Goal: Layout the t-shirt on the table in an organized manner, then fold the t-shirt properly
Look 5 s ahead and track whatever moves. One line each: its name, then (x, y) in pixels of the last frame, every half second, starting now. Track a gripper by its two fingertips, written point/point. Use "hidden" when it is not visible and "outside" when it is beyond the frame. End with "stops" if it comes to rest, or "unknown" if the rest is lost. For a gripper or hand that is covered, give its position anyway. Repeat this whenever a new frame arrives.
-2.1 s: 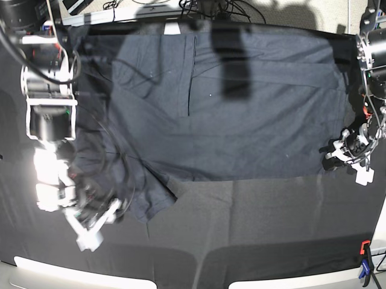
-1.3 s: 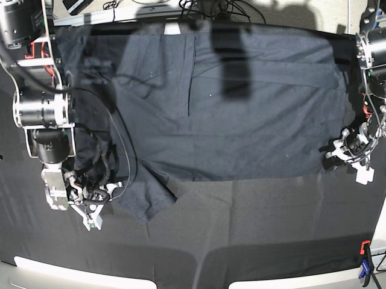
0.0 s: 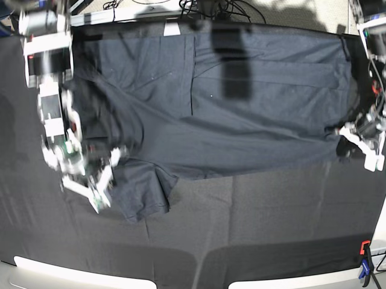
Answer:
dark blue-grey t-shirt: (197, 111) (195, 111) (195, 111) (196, 111) (197, 112) (198, 114) (198, 111) (198, 103) (196, 94) (194, 91) (193, 89)
robot's left gripper: (340, 155)/(340, 155) (340, 156)/(339, 156) (339, 156)/(339, 156) (339, 156)/(339, 156) (339, 156)/(339, 156) (339, 156)/(339, 156) (348, 151)/(348, 151) (345, 142)/(344, 142) (342, 135)/(342, 135) (338, 117)/(338, 117) (344, 112)/(330, 109)
robot's right gripper: (114, 184)/(113, 184) (107, 191)/(91, 197) (111, 203)/(97, 203) (118, 187)/(105, 187) (121, 191)/(120, 191) (121, 207)/(121, 208) (124, 181)/(123, 181) (94, 162)/(93, 163) (88, 129)/(87, 129) (88, 122)/(87, 122) (99, 114)/(84, 119)

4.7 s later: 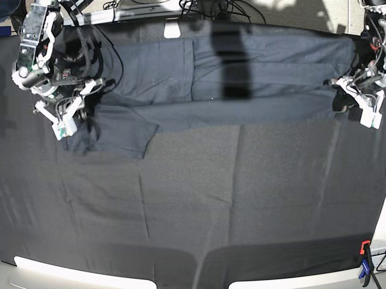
robot's left gripper: (337, 112)/(337, 112) (345, 121)/(331, 118) (349, 137)/(334, 133) (340, 136)/(325, 132) stops
robot's right gripper: (88, 117)/(87, 118) (94, 134)/(80, 140) (85, 153)/(72, 156) (81, 153)/(69, 153) (78, 157)/(77, 157) (82, 171)/(81, 172) (113, 112)/(112, 113) (128, 70)/(127, 71) (123, 60)/(118, 64) (135, 75)/(128, 83) (115, 98)/(107, 105)

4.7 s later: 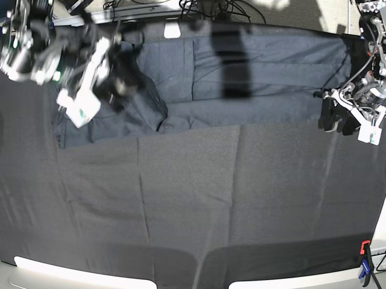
dark blue-grey t-shirt: (193, 86) (193, 86) (193, 86) (193, 86) (193, 86) (193, 86) (195, 86) (209, 86) (202, 88) (180, 90) (174, 89)
robot's left gripper: (342, 135)/(327, 131) (342, 135)/(327, 131) (352, 123)/(337, 121) (362, 95)/(350, 98) (347, 94)/(338, 97) (335, 91)/(327, 94) (343, 99)/(342, 100) (365, 110)/(364, 111) (307, 115)/(306, 115) (222, 111)/(221, 111) (196, 113)/(180, 105)
robot's right gripper: (130, 95)/(122, 103) (115, 99)/(107, 105) (118, 103)/(111, 109) (117, 108)/(110, 114) (119, 106)/(111, 111) (119, 106)/(111, 111) (119, 106)/(111, 111) (118, 119)/(110, 124) (110, 139)/(102, 145) (106, 140)/(97, 146) (104, 140)/(96, 146)

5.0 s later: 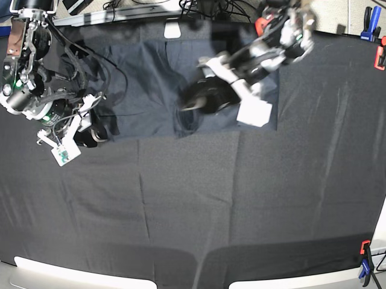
dark blue-grey t-shirt: (174, 89) (174, 89) (174, 88) (175, 88) (175, 88) (175, 88) (175, 88) (176, 88) (175, 93) (171, 106) (197, 107)
robot's left gripper: (196, 113)/(180, 105) (257, 125)/(239, 116) (195, 60)/(180, 46) (211, 94)/(195, 80) (294, 121)/(276, 114) (297, 123)/(280, 116) (297, 123)/(280, 116) (297, 123)/(280, 116) (300, 116)/(282, 109) (300, 110)/(282, 103) (300, 110)/(282, 103)
robot's right gripper: (104, 140)/(96, 146) (103, 138)/(94, 143) (103, 138)/(95, 144) (100, 132)/(92, 138) (58, 118)/(40, 126) (72, 94)/(61, 94) (90, 103)/(80, 102) (107, 109)/(98, 108) (95, 113)/(94, 113) (100, 144)/(99, 144) (210, 133)/(209, 134)

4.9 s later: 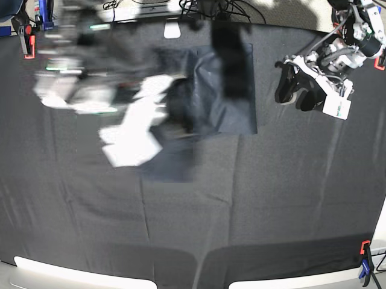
dark blue-grey t-shirt: (194, 109) (207, 98) (215, 97) (215, 97) (215, 97) (215, 97) (216, 94) stops
robot's left gripper: (300, 110)/(282, 103) (327, 110)/(310, 105) (365, 108)/(349, 105) (365, 109)/(348, 106) (365, 109)/(348, 106) (366, 111)/(349, 108) (366, 111)/(350, 108) (366, 111)/(350, 108) (341, 98)/(341, 98) (238, 44)/(238, 44) (222, 33)/(222, 33)
robot's right gripper: (191, 136)/(190, 136) (253, 110)/(248, 113) (312, 82)/(303, 96) (238, 148)/(225, 159) (227, 145)/(215, 154) (232, 148)/(232, 148) (281, 63)/(281, 63) (302, 34)/(295, 52) (235, 148)/(235, 148) (209, 188)/(209, 188) (208, 184)/(208, 184)

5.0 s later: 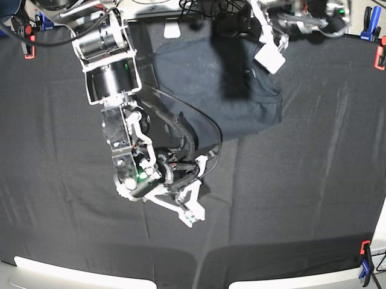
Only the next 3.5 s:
dark blue-grey t-shirt: (217, 91) (220, 98) (221, 106) (221, 109) stops
robot's left gripper: (222, 33)/(222, 33) (246, 78)/(246, 78) (254, 129)/(254, 129) (256, 160)/(256, 160) (302, 115)/(302, 115) (322, 8)/(322, 8) outside outside
robot's right gripper: (208, 184)/(208, 184) (199, 150)/(199, 150) (187, 125)/(187, 125) (180, 111)/(180, 111) (107, 107)/(107, 107) (122, 3)/(122, 3) outside outside

